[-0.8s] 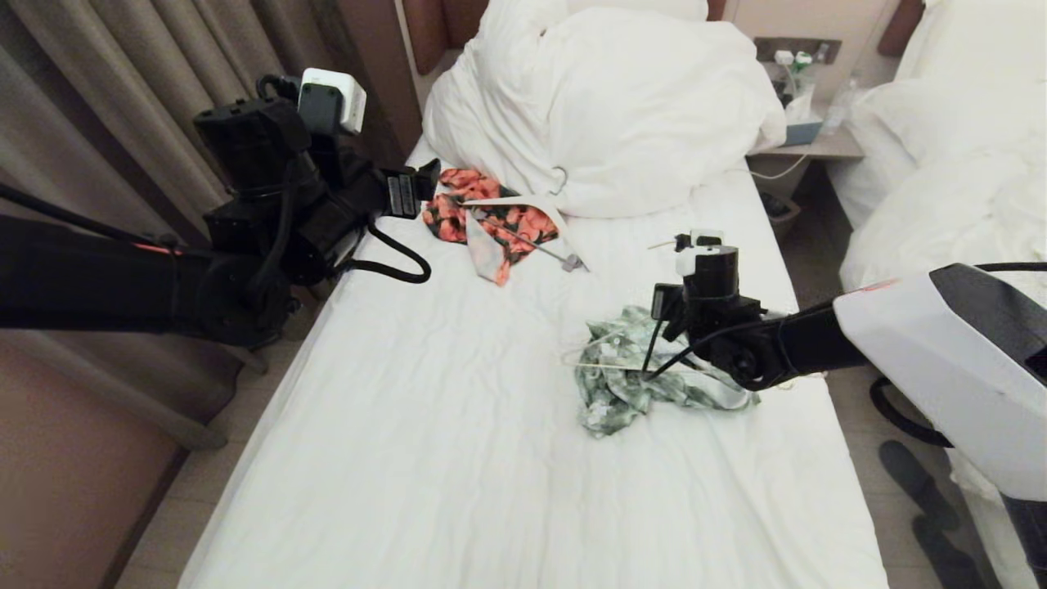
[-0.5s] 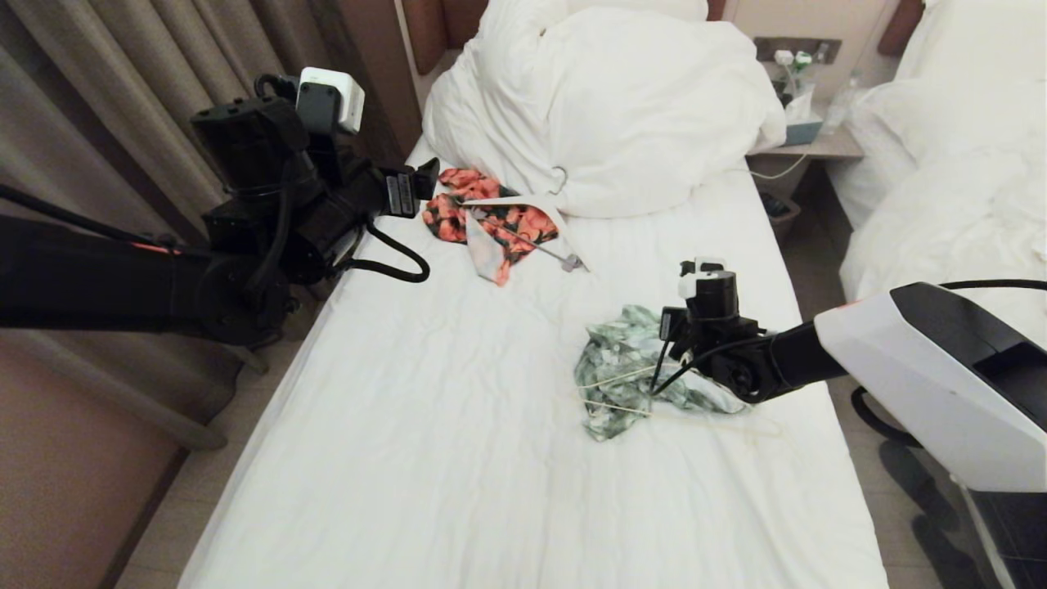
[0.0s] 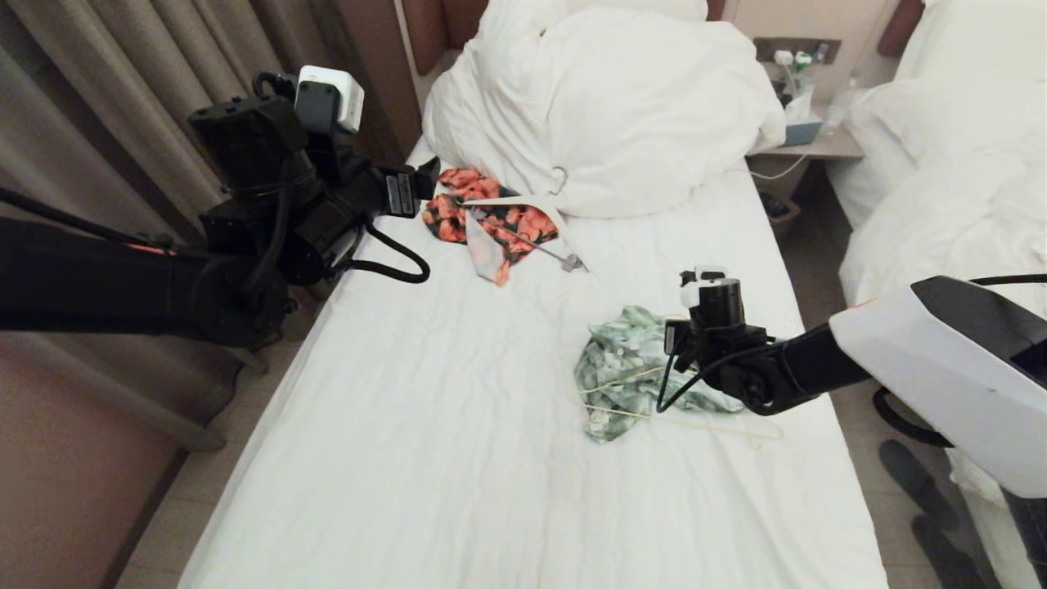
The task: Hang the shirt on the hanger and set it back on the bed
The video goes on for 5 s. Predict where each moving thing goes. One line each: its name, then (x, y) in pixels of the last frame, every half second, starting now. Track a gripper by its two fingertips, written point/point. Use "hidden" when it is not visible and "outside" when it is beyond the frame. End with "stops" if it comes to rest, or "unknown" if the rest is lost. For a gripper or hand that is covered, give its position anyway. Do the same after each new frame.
robot's left gripper: (351, 151)/(437, 167) (304, 171)/(358, 179) (228, 265)/(230, 265) outside outside outside outside outside outside stops
robot's right gripper: (664, 320)/(711, 322) (747, 344)/(748, 344) (829, 353)/(831, 353) outside outside outside outside outside stops

